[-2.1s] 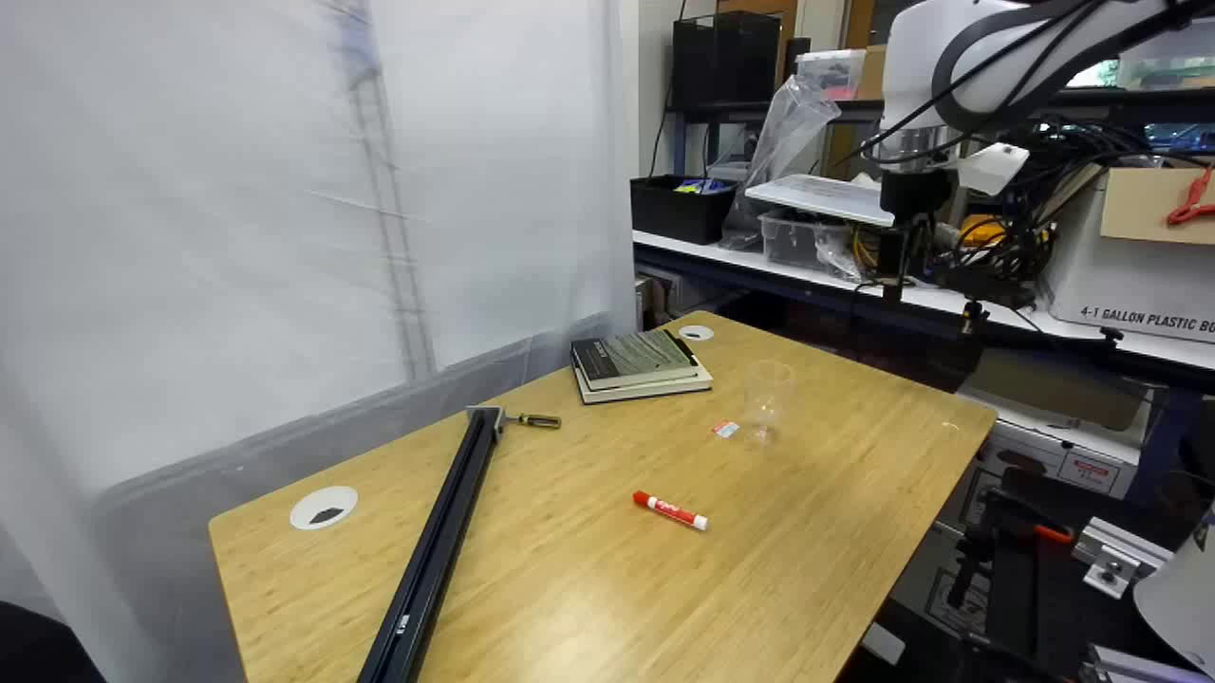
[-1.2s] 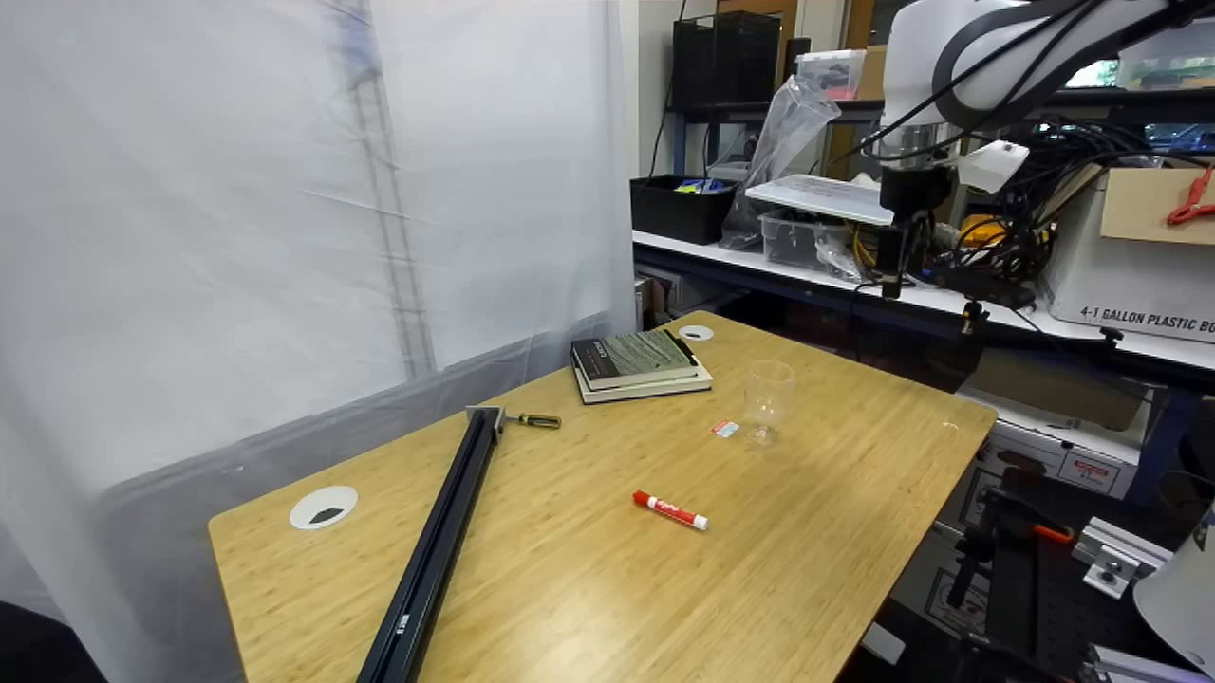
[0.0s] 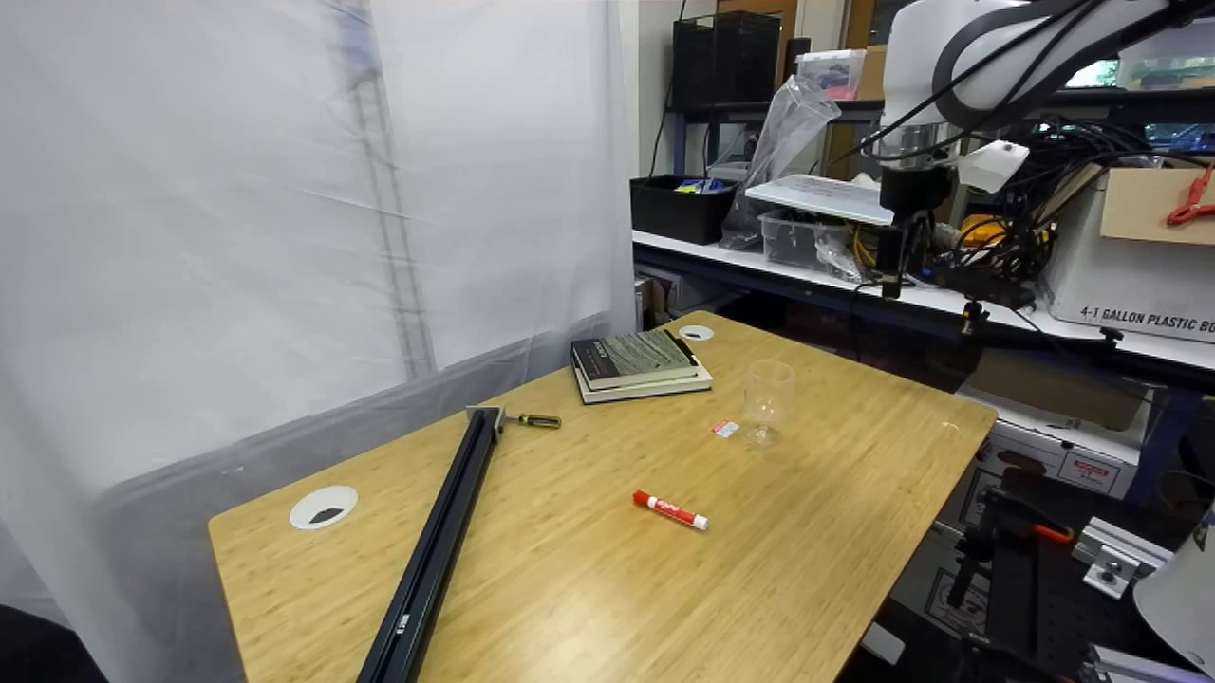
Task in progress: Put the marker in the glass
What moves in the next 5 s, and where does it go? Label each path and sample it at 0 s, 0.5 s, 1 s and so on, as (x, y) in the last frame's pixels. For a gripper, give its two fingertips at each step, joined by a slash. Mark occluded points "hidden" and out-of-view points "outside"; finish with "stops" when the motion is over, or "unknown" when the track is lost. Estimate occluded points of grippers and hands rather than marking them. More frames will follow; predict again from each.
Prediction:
gripper: (910, 271)/(891, 294) (910, 271)/(891, 294) (910, 271)/(891, 294) (909, 273)/(891, 296) (894, 285)/(881, 310) (882, 297)/(874, 324) (853, 328)/(852, 360) (814, 359)/(818, 394) (764, 378)/(766, 414) (716, 406)/(715, 442) (688, 415)/(672, 449)

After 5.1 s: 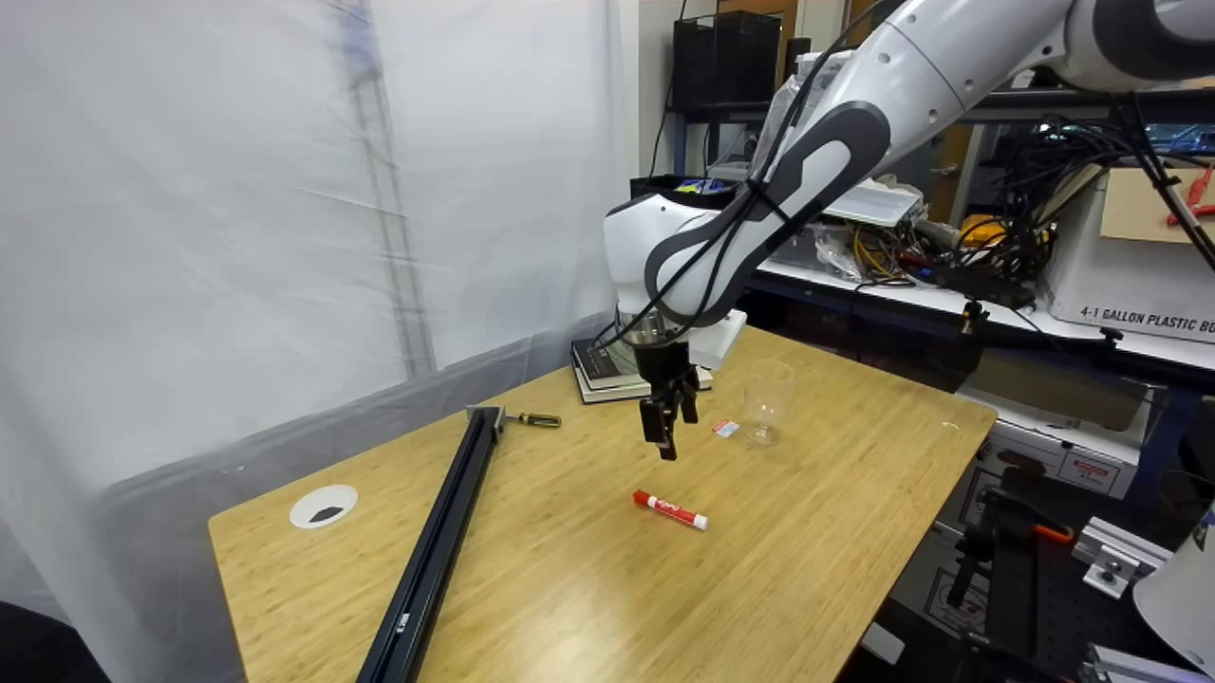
red and white marker: (670, 510) (670, 510) (670, 510) (670, 510) (670, 510) (670, 510) (668, 514) (669, 499) (676, 417) (708, 352) (736, 326)
gripper: (688, 422)/(670, 456) (694, 460)/(672, 494) (686, 473)/(663, 510) (687, 479)/(665, 516) (688, 488)/(666, 526) (686, 500)/(667, 535) (675, 514)/(667, 529) (677, 503)/(673, 511) (681, 420)/(676, 426) (714, 350)/(707, 355) (744, 329)/(736, 333)

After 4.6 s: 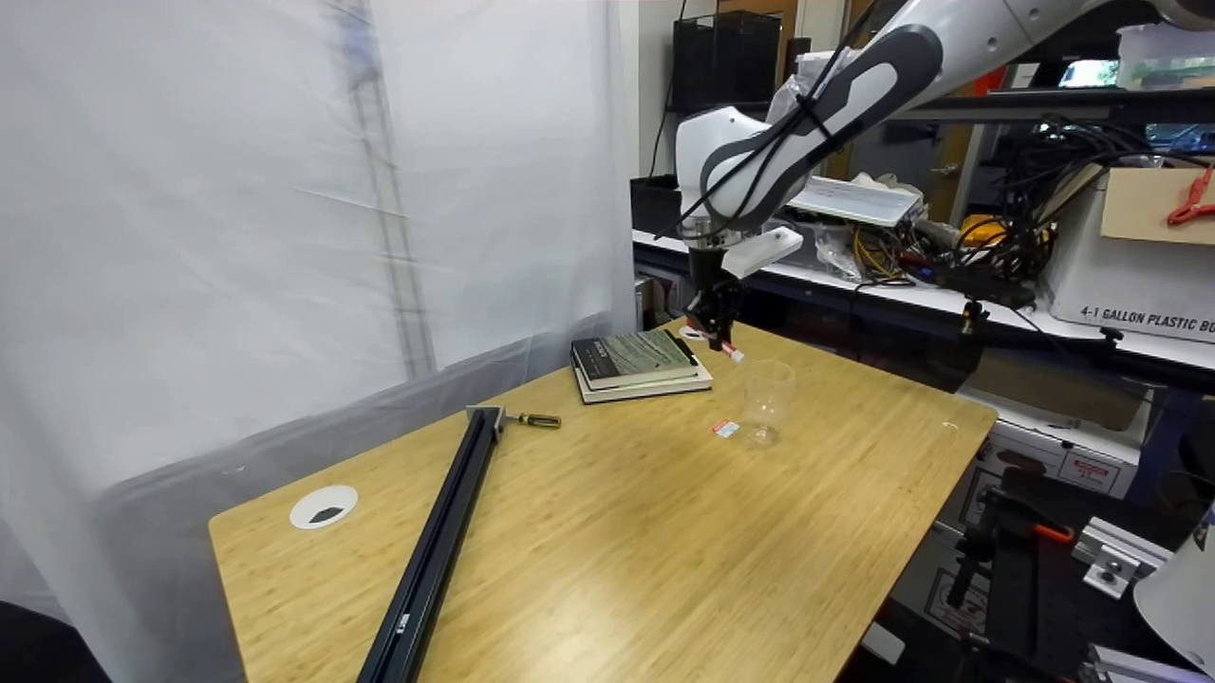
red and white marker: (716, 341) (741, 322) (739, 313) (737, 306) (745, 322) (754, 334) (765, 333) (776, 339) stops
gripper: (722, 343)/(715, 348) (747, 325)/(739, 329) (764, 299)/(754, 302) (741, 315)/(729, 317) (748, 342)/(737, 344) (756, 339)/(745, 340) (769, 341)/(758, 342) (780, 348)/(769, 349) (784, 349)/(774, 350) (782, 343)/(771, 344) (777, 341)/(767, 342)

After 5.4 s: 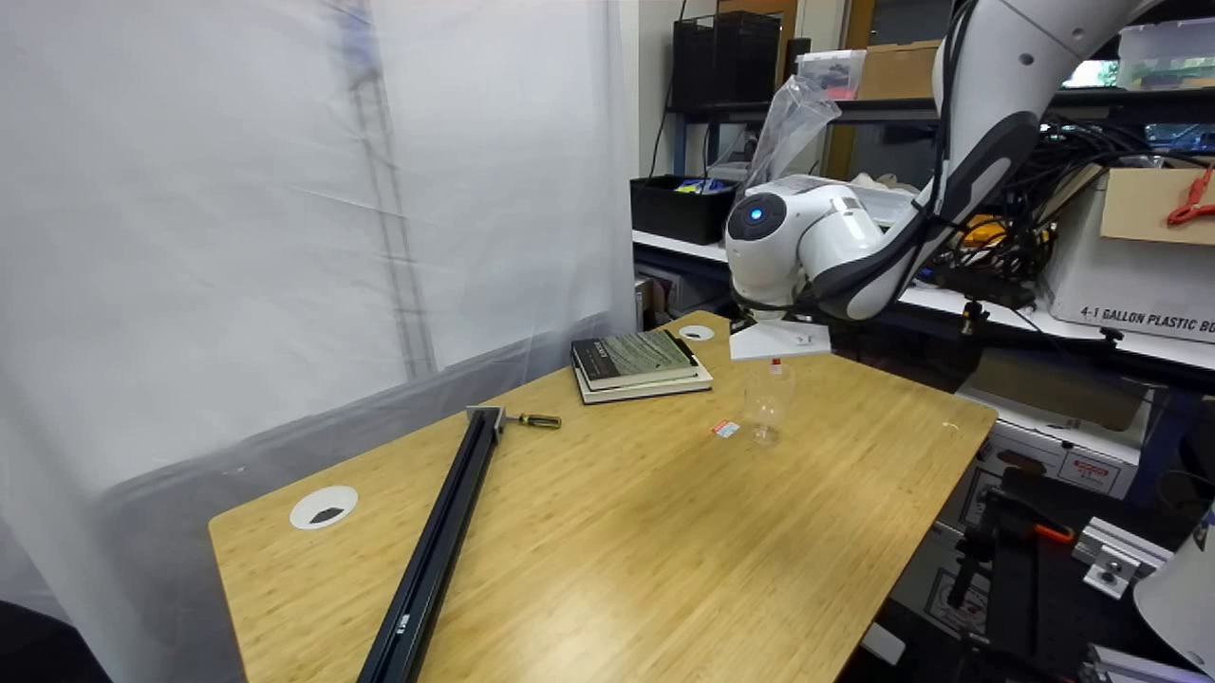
red and white marker: (775, 345) (771, 362) (767, 379) (765, 386) stops
gripper: (776, 349)/(766, 350) (772, 353)/(761, 354) (766, 350)/(755, 352) (775, 349)/(739, 353) (774, 334)/(724, 338) (771, 305)/(717, 307) (782, 315)/(726, 317) (801, 314)/(746, 316) (800, 320)/(750, 320) stops

